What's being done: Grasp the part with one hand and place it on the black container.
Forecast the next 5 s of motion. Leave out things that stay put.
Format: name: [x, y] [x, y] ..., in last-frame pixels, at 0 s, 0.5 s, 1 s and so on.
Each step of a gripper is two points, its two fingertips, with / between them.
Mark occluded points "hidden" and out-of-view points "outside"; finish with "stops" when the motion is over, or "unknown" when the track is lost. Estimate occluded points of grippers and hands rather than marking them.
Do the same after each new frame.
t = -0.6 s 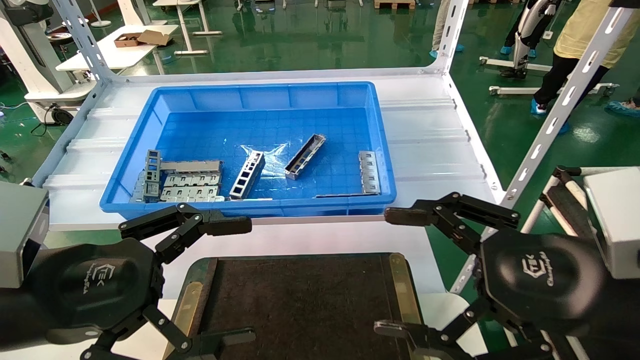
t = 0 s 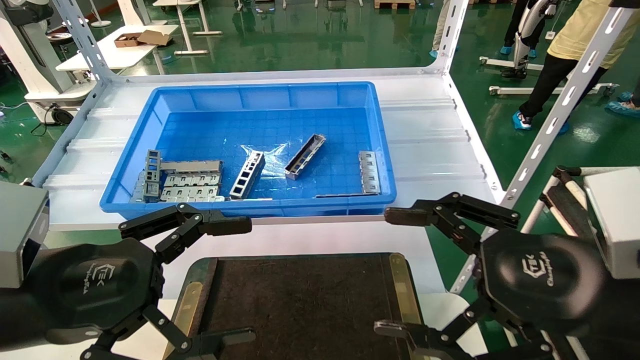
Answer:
long metal bracket: [305, 156] [305, 156] [305, 156] [305, 156] [305, 156] [305, 156] [305, 156] [304, 156] [311, 163] [323, 175] [334, 186]
robot's left gripper: [238, 327]/[238, 237] [239, 323]/[238, 235] [255, 262]/[243, 198] [286, 180]/[265, 140] [306, 143]/[280, 117] [312, 153]/[286, 130] [312, 164]/[286, 142] [309, 168]/[287, 151] [304, 164]/[291, 155] [305, 144]/[298, 139] [324, 170]/[319, 162]
robot's right gripper: [384, 328]/[384, 214] [384, 328]/[384, 214] [384, 328]/[384, 214] [384, 328]/[384, 214] [384, 328]/[384, 214] [384, 328]/[384, 214] [384, 327]/[384, 214] [379, 319]/[380, 219] [367, 294]/[369, 235] [363, 272]/[363, 254] [362, 265]/[363, 260]

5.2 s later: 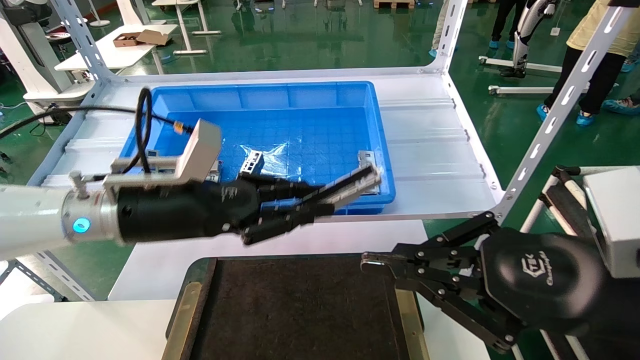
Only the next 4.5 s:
long metal bracket: [339, 191] [322, 243] [304, 296] [311, 294] [309, 286] stops
robot's left gripper: [324, 217]/[320, 206] [319, 347]/[315, 335] [304, 329]/[297, 325] [311, 303]/[304, 302] [312, 290]/[304, 291] [307, 290]/[300, 291] [306, 288]/[297, 289] [312, 287]/[293, 284] [313, 316]/[286, 300] [282, 350]/[260, 316]
robot's right gripper: [362, 265]/[363, 260] [362, 265]/[363, 260] [362, 265]/[363, 260] [362, 265]/[363, 260] [362, 265]/[363, 260] [362, 265]/[363, 260] [362, 270]/[363, 255] [366, 292]/[368, 237] [377, 316]/[378, 220] [384, 327]/[384, 214]

